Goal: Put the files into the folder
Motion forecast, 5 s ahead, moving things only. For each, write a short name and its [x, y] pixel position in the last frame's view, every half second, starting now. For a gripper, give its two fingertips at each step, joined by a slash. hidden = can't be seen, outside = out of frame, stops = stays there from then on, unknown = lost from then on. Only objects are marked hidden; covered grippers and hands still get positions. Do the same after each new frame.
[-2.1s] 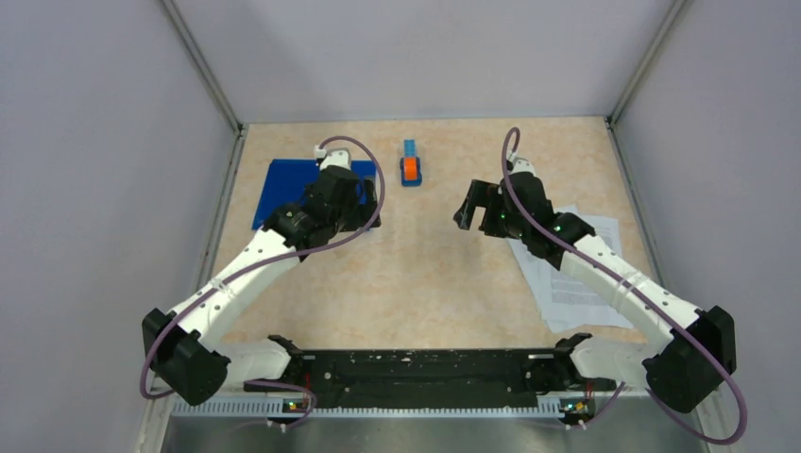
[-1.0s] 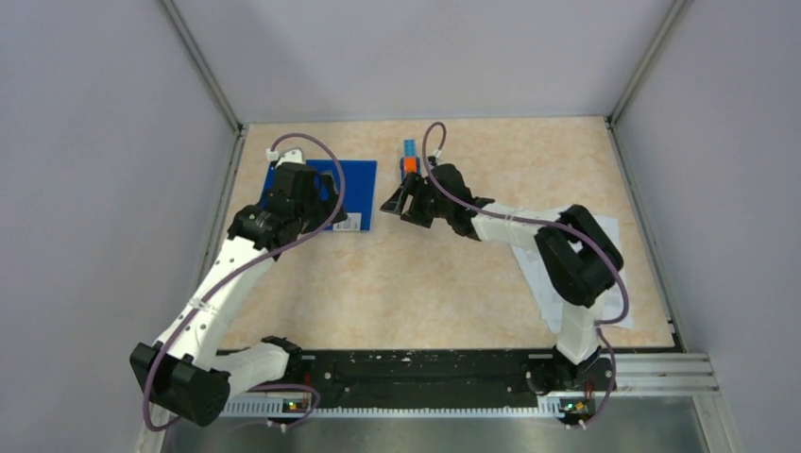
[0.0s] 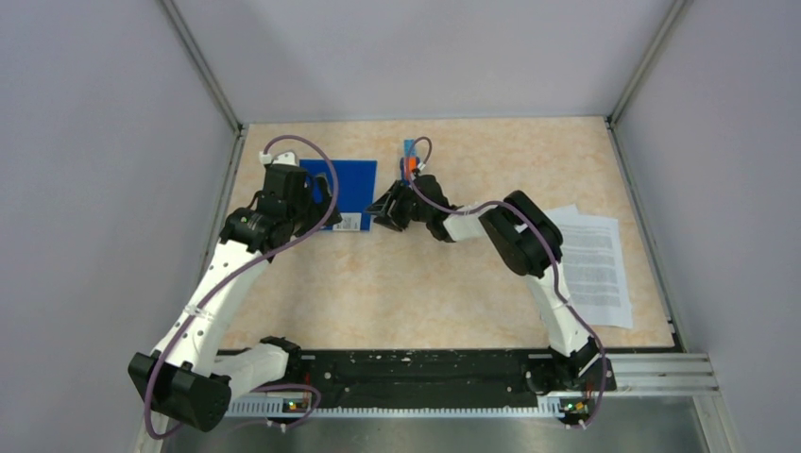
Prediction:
blue folder: [317, 195] [317, 195] [317, 195] [317, 195] [317, 195] [317, 195] [316, 195] [314, 195] [316, 198] [326, 217] [329, 232]
robot's left gripper: [300, 225]/[336, 213] [300, 225]/[336, 213] [301, 225]/[336, 213] [300, 225]/[336, 213] [300, 227]/[336, 214] [300, 228]/[336, 216] [301, 229]/[336, 217] [301, 230]/[336, 217] [295, 219]/[322, 193] [285, 196]/[304, 164] [281, 201]/[298, 168]
robot's right gripper: [364, 211]/[373, 220] [362, 211]/[369, 219] [362, 211]/[368, 219] [363, 212]/[369, 220] [363, 213]/[369, 221] [363, 213]/[369, 220] [361, 211]/[367, 219] [354, 211]/[359, 218] [351, 220]/[351, 221] [354, 242]/[354, 241] [358, 263]/[358, 262]

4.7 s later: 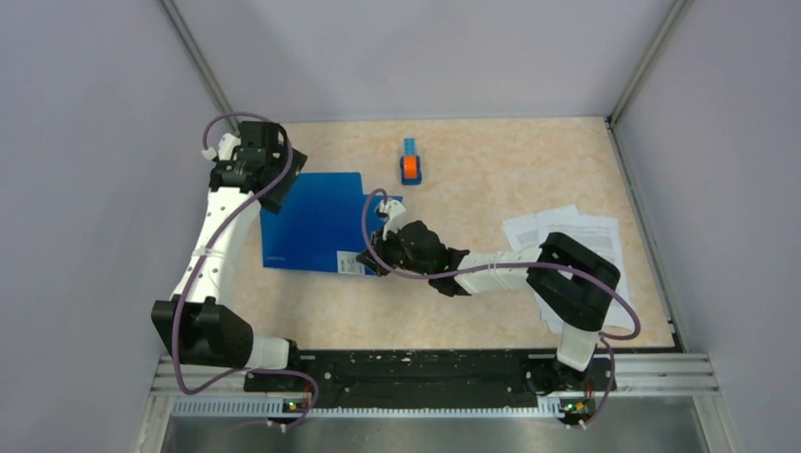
blue folder: [328, 226] [329, 236] [349, 245] [369, 253] [389, 261] stops
robot's left gripper: [282, 199]/[299, 166] [280, 205]/[297, 173] [280, 203]/[283, 198] [289, 215]/[289, 215] [330, 211]/[330, 211] [341, 209]/[341, 209] [323, 235]/[328, 232] [286, 199]/[306, 190] [336, 219]/[345, 214] [348, 239]/[365, 228] [336, 232]/[356, 221]
robot's right gripper: [357, 257]/[357, 256] [357, 268]/[357, 268] [362, 268]/[364, 267] [365, 283]/[388, 254] [393, 250]/[423, 236] [404, 247]/[434, 241] [385, 265]/[414, 256] [386, 269]/[416, 258] [383, 264]/[414, 253] [389, 257]/[417, 247] [390, 257]/[418, 247]

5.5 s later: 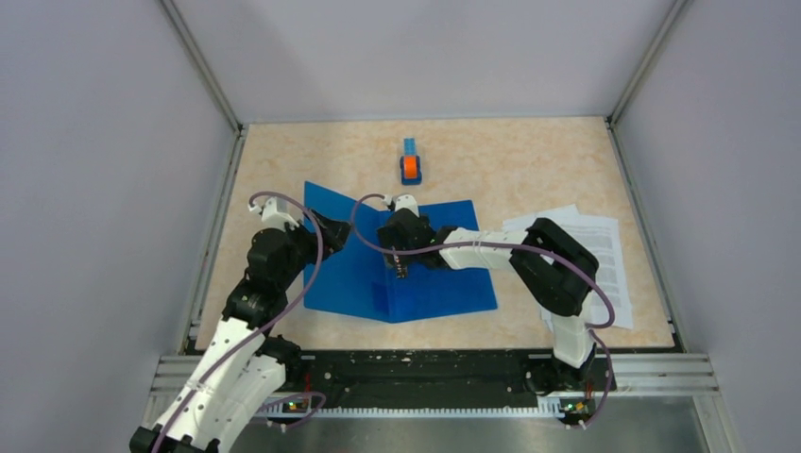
robot's left gripper: [330, 234]/[350, 223] [327, 240]/[347, 228] [336, 266]/[341, 263] stops
robot's right gripper: [390, 256]/[417, 246] [390, 251]/[417, 243] [397, 247]/[417, 242] [402, 252]/[421, 246] [408, 274]/[421, 269] [406, 270]/[414, 268] [402, 268]/[407, 267] [401, 272]/[404, 271] [403, 271]/[405, 271] stops

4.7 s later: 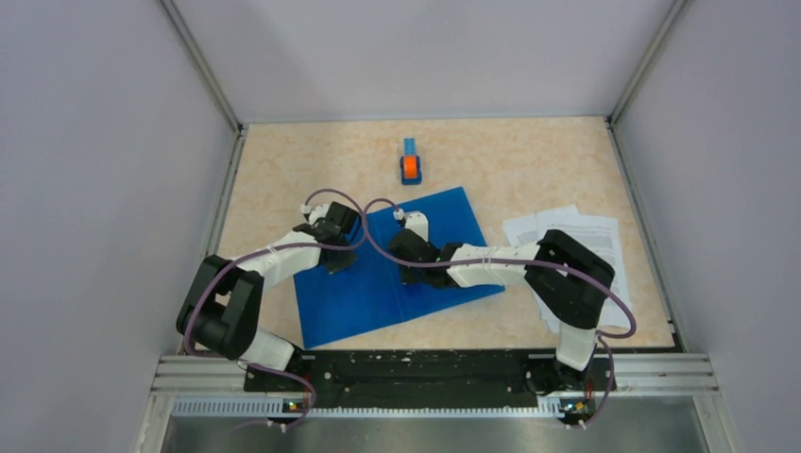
blue folder: [394, 267] [396, 267] [397, 267] [397, 267] [397, 267] [399, 266] [400, 265] [399, 265] [393, 264] [378, 262] [368, 262]
robot's left gripper: [343, 266]/[343, 266] [342, 265]/[342, 265] [351, 260]/[351, 260] [355, 237]/[357, 236] [350, 232]/[354, 232] [360, 237]/[367, 236] [392, 248]/[401, 248] [404, 249]/[411, 250] [400, 247]/[406, 247] [385, 244]/[390, 245] [371, 236]/[380, 237]
robot's right gripper: [406, 271]/[407, 271] [407, 266]/[408, 266] [411, 244]/[424, 243] [406, 270]/[409, 270] [392, 245]/[394, 244] [390, 238]/[398, 238] [424, 203]/[443, 204] [473, 226]/[493, 230] [479, 227]/[499, 231] [490, 227]/[514, 233] [543, 227]/[572, 246]

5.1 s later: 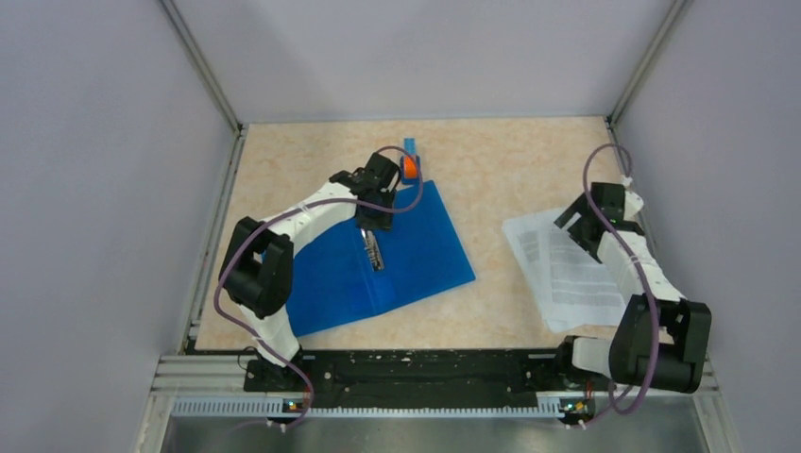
stack of printed white papers: [573, 268] [573, 268] [572, 268] [570, 268] [567, 268] [553, 268] [531, 269] [514, 269] [514, 269] [514, 264] [511, 257]
robot's left gripper: [373, 229]/[387, 231] [417, 220]/[440, 222] [464, 248]/[489, 252] [472, 248]/[498, 249] [472, 248]/[498, 249] [473, 248]/[499, 250] [470, 245]/[496, 246] [469, 235]/[494, 239] [457, 253]/[484, 257] [470, 256]/[497, 257] [479, 254]/[504, 254]
robot's right gripper: [564, 226]/[591, 249] [611, 252]/[629, 284] [621, 248]/[635, 282] [604, 241]/[618, 274] [612, 254]/[625, 289] [594, 239]/[608, 271] [533, 238]/[550, 268] [553, 256]/[574, 286] [546, 262]/[568, 292] [534, 257]/[556, 286] [525, 246]/[546, 273]

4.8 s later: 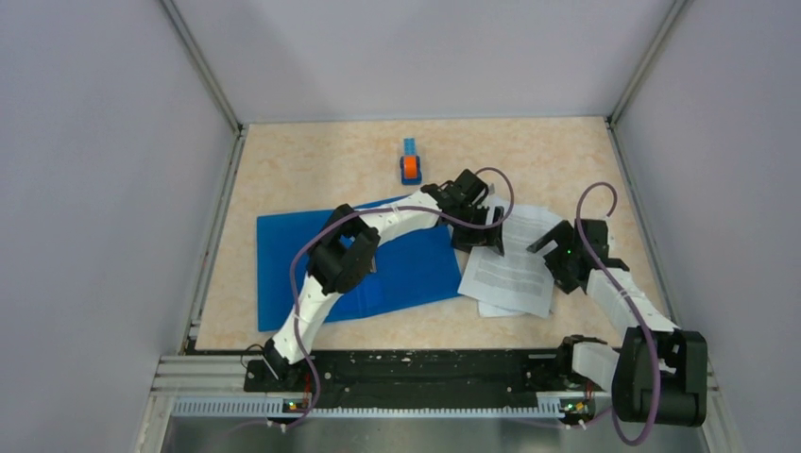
stack of printed white papers: [513, 258] [510, 256] [507, 250] [513, 223] [499, 172] [484, 141] [477, 140] [467, 142] [436, 143] [443, 161] [459, 173]
robot's left gripper: [476, 255]/[503, 255] [478, 252]/[500, 251] [474, 250]/[494, 250] [467, 234]/[487, 232] [444, 163]/[460, 155] [449, 157]/[460, 150] [452, 142]/[454, 137] [451, 143]/[451, 143] [423, 152]/[423, 152] [437, 186]/[437, 186] [433, 192]/[433, 192]
robot's right gripper: [529, 250]/[550, 278] [518, 245]/[540, 271] [508, 251]/[521, 267] [509, 229]/[511, 232] [507, 179]/[508, 181] [491, 154]/[492, 156] [489, 157]/[490, 158] [487, 160]/[490, 163] [489, 141]/[501, 139] [500, 158]/[500, 129] [496, 175]/[484, 145]

